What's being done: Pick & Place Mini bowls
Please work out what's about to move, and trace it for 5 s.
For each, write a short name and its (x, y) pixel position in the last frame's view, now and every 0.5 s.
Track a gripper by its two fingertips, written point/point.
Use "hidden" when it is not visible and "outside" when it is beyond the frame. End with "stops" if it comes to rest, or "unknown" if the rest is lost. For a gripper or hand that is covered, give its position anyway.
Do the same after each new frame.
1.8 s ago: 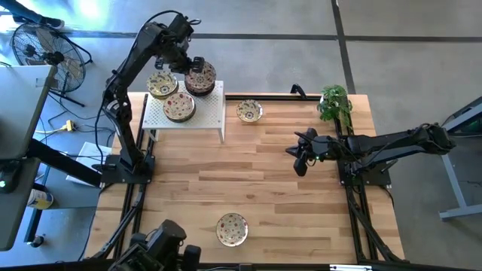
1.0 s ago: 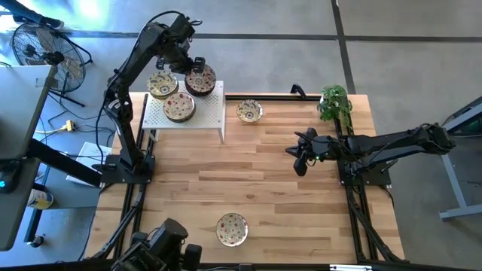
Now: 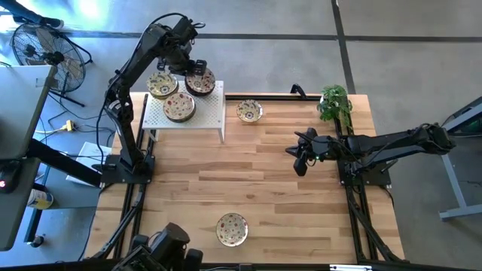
white mini bowl with colourful spots: (232, 230) (232, 230) (232, 230) (232, 230) (232, 230) (232, 230) (232, 230) (232, 230) (229, 225) (220, 214) (209, 199)
robot's left gripper: (187, 76)/(192, 77) (187, 75)/(194, 76) (185, 76)/(192, 77) (199, 68)/(199, 68) (221, 103)/(221, 103) (220, 181)/(220, 181) (216, 215)/(217, 217) (221, 216)/(226, 223) (222, 214)/(226, 220) (221, 222)/(221, 222) (201, 190)/(202, 190)

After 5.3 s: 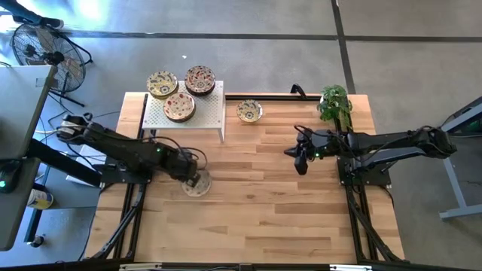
white mini bowl with colourful spots: (196, 181) (193, 169) (190, 169) (190, 169) (190, 169) (192, 166) (195, 161) (190, 140) (178, 108) (179, 103) (179, 104)
robot's left gripper: (187, 176)/(188, 177) (182, 170)/(183, 170) (173, 169)/(179, 172) (182, 176)/(183, 184) (188, 178)/(188, 186) (190, 181)/(190, 182) (191, 179)/(191, 179) (200, 144)/(200, 144) (180, 109)/(181, 109) (182, 114)/(182, 115) (183, 112)/(184, 114)
robot's right gripper: (284, 152)/(284, 152) (284, 144)/(284, 144) (282, 142)/(282, 142) stops

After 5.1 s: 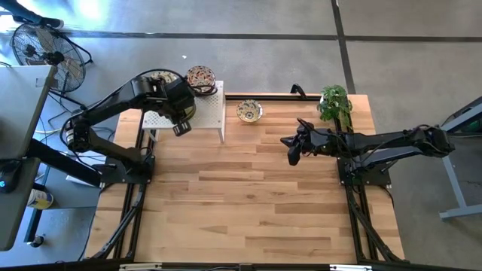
mini bowl with yellow and blue pattern: (249, 111) (249, 111) (249, 111) (249, 111) (249, 111) (249, 111) (249, 112) (249, 114) (250, 130) (234, 157) (226, 165)
robot's left gripper: (183, 112)/(184, 114) (181, 110)/(184, 115) (189, 109)/(189, 109) (209, 113)/(209, 113) (220, 131)/(220, 131) (211, 131)/(211, 131) (212, 138)/(212, 138) (208, 147)/(208, 147) (195, 144)/(195, 144) (188, 151)/(188, 151) (191, 156)/(191, 156)
robot's right gripper: (280, 140)/(280, 140) (280, 141)/(280, 141) (281, 135)/(281, 135) (283, 124)/(283, 124) (280, 117)/(280, 117) (271, 122)/(275, 121) (258, 111)/(264, 110) (258, 113)/(258, 113) (266, 125)/(267, 125) (243, 152)/(244, 152) (236, 160)/(236, 160)

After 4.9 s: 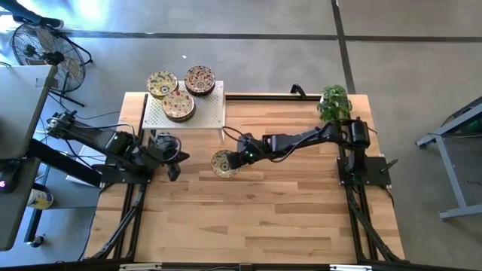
mini bowl with yellow and blue pattern: (225, 164) (227, 167) (228, 168) (229, 168) (229, 169) (229, 169) (229, 169) (229, 169) (229, 167) (229, 169) (236, 154)
robot's left gripper: (189, 155)/(189, 155) (198, 161)/(198, 161) (209, 167)/(209, 167) (212, 168)/(212, 168) (218, 182)/(218, 182) (231, 185)/(232, 188) (232, 178)/(234, 187) (231, 178)/(232, 186) (231, 176)/(233, 182) (232, 181)/(232, 181) (237, 169)/(237, 169)
robot's right gripper: (236, 160)/(236, 160) (238, 161)/(238, 161) (236, 164)/(238, 162) (236, 159)/(239, 153) (245, 155)/(245, 155) (269, 153)/(269, 152) (274, 155)/(274, 154) stops

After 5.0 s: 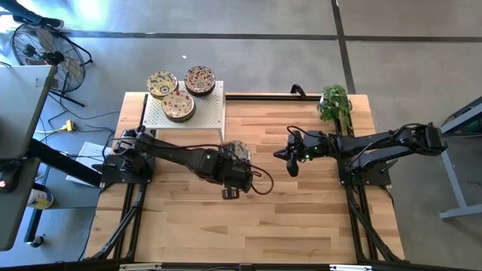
mini bowl with yellow and blue pattern: (236, 154) (240, 117) (195, 85) (163, 72) (153, 77) (155, 81) (157, 81) (159, 81) (160, 81) hidden (160, 81)
robot's left gripper: (237, 169)/(237, 169) (243, 136)/(243, 136) (212, 91)/(212, 91) (182, 62)/(183, 63) (162, 79)/(162, 79) (162, 85)/(162, 86) (168, 84)/(168, 84) (169, 83)/(170, 84) (170, 81)/(175, 83) (194, 81)/(196, 82) (233, 121)/(233, 121)
robot's right gripper: (274, 155)/(274, 155) (274, 155)/(274, 155) (274, 154)/(274, 154) (274, 148)/(274, 148) (274, 146)/(274, 146) (275, 146)/(275, 146) (275, 146)/(275, 146) (275, 146)/(275, 146) (275, 146)/(275, 146) (275, 146)/(275, 146) (284, 139)/(284, 139)

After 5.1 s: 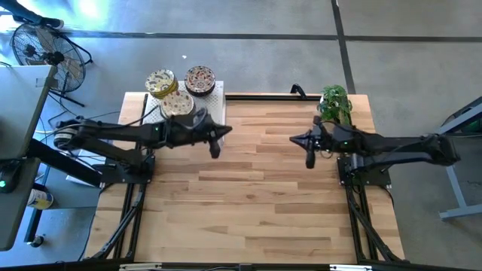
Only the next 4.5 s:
robot's left gripper: (233, 127)/(233, 127) (229, 144)/(229, 144) (206, 144)/(206, 144) (188, 145)/(188, 145) stops
robot's right gripper: (288, 139)/(288, 139) (309, 146)/(309, 146) (306, 148)/(306, 148) (304, 144)/(304, 144) stops

